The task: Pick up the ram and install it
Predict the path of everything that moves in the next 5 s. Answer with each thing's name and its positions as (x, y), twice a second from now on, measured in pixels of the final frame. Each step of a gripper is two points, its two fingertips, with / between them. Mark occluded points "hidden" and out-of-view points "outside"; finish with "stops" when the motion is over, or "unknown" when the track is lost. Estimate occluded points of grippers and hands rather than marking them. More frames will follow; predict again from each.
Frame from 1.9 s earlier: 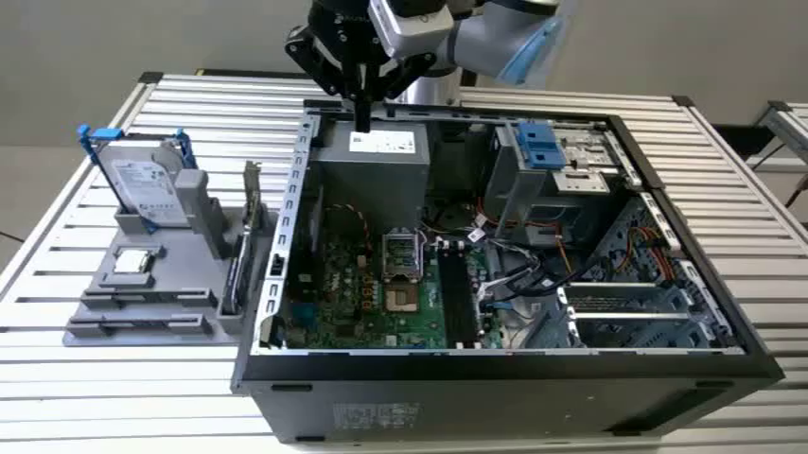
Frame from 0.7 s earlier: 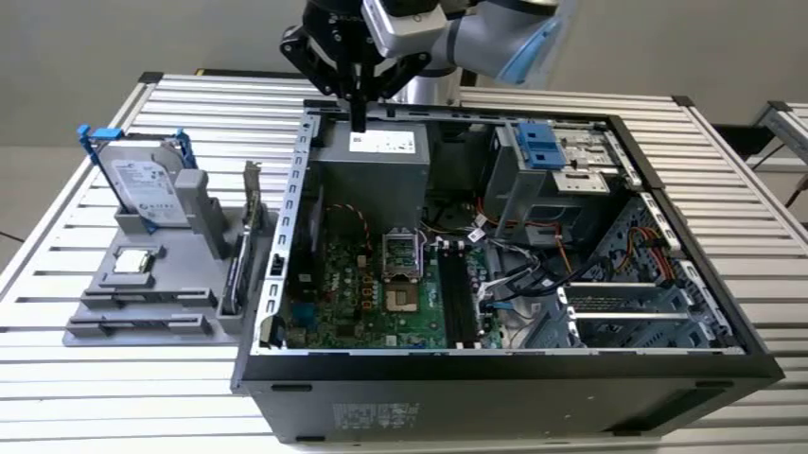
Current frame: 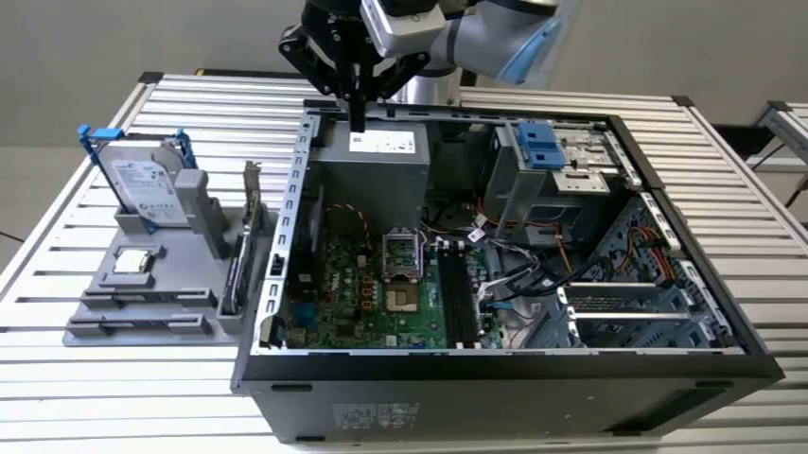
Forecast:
gripper: (360, 126)/(360, 126) (360, 126)/(360, 126) (357, 126)/(357, 126) (350, 126)/(350, 126) (344, 126)/(344, 126) (340, 126)/(340, 126) (335, 126)/(335, 126) (331, 125)/(331, 125) (327, 125)/(327, 125) (322, 125)/(322, 125) (318, 125)/(318, 125)

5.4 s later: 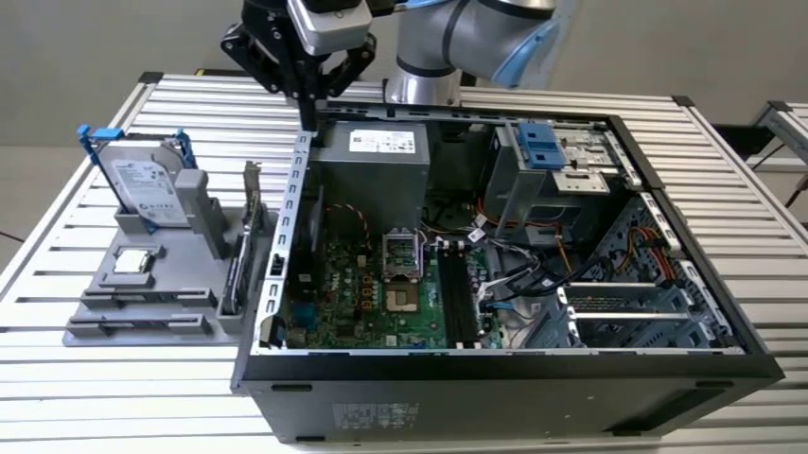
gripper: (314, 125)/(314, 125) (309, 125)/(309, 125) (304, 125)/(304, 125) (299, 124)/(299, 124) (293, 124)/(293, 124) (288, 124)/(288, 124) (283, 124)/(283, 124) (278, 124)/(278, 124) (274, 124)/(274, 124) (269, 123)/(269, 123) (264, 123)/(264, 123)

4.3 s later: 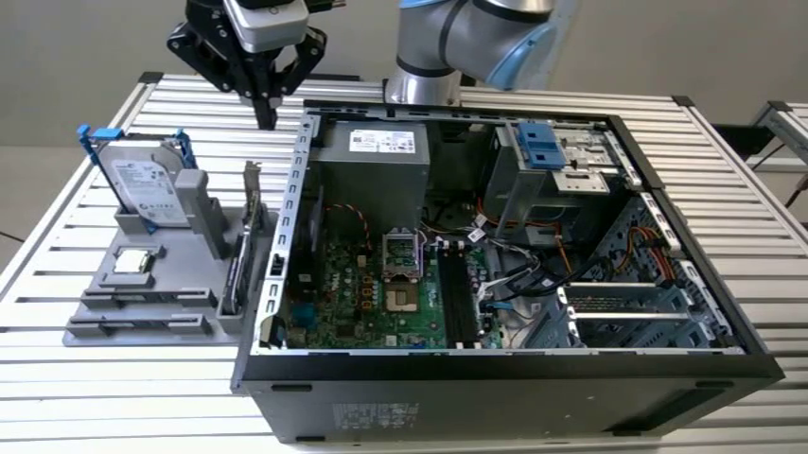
gripper: (271, 123)/(271, 123) (266, 123)/(266, 123) (261, 123)/(261, 123) (256, 123)/(256, 123) (251, 123)/(251, 123) (246, 123)/(246, 123) (241, 122)/(241, 122) (236, 122)/(236, 122) (231, 122)/(231, 122) (226, 122)/(226, 122) (221, 122)/(221, 122)

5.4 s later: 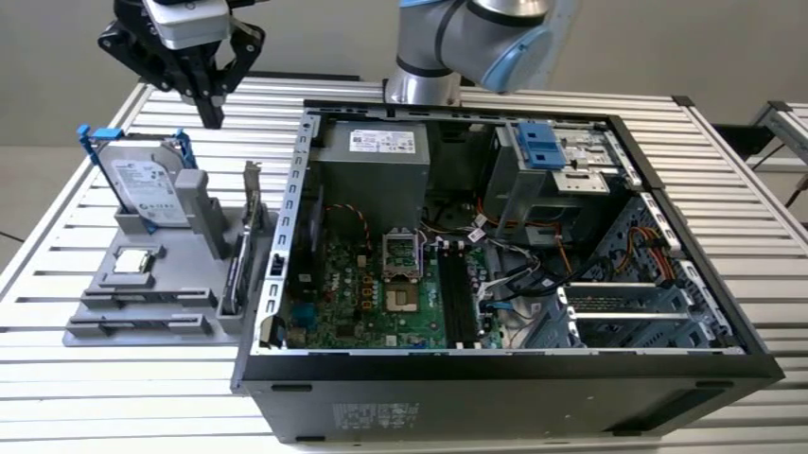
gripper: (217, 122)/(217, 122) (212, 122)/(212, 122) (206, 121)/(206, 121) (199, 121)/(199, 121) (193, 121)/(193, 121) (189, 121)/(189, 121) (185, 121)/(185, 121) (180, 121)/(180, 121) (175, 121)/(175, 121) (170, 120)/(170, 120) (165, 120)/(165, 120)

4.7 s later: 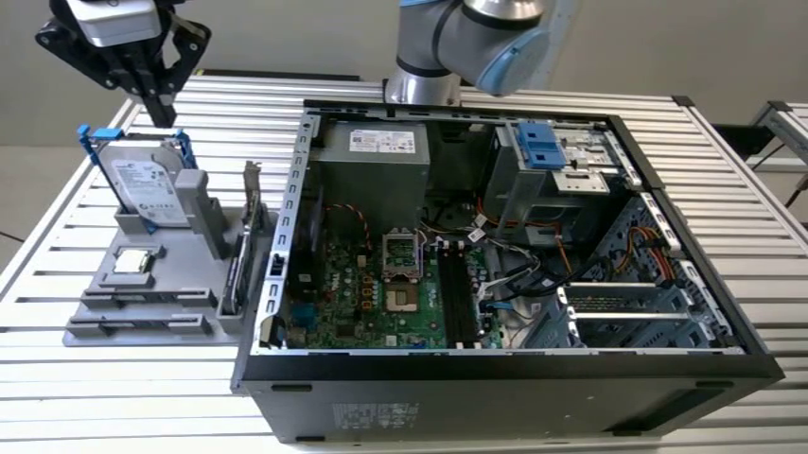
gripper: (168, 120)/(168, 120) (163, 120)/(163, 120) (158, 120)/(158, 120) (153, 120)/(153, 120) (149, 120)/(149, 120) (144, 120)/(144, 120) (139, 119)/(139, 119) (133, 119)/(133, 119) (127, 119)/(127, 119) (122, 119)/(122, 119) (116, 119)/(116, 119)

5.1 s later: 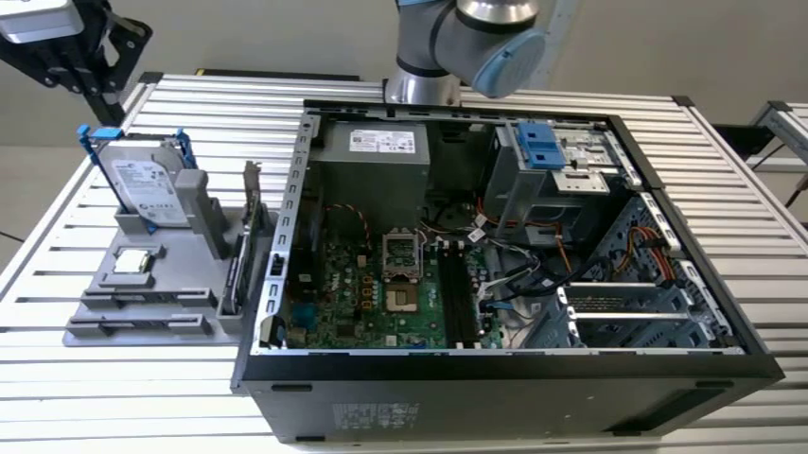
gripper: (115, 119)/(115, 119) (111, 119)/(111, 119) (107, 118)/(107, 118) (107, 119)/(107, 119) (106, 120)/(106, 120) (105, 121)/(105, 121) (104, 123)/(104, 123) (103, 126)/(103, 126) (101, 128)/(101, 128) (99, 131)/(99, 131) (97, 134)/(97, 134)

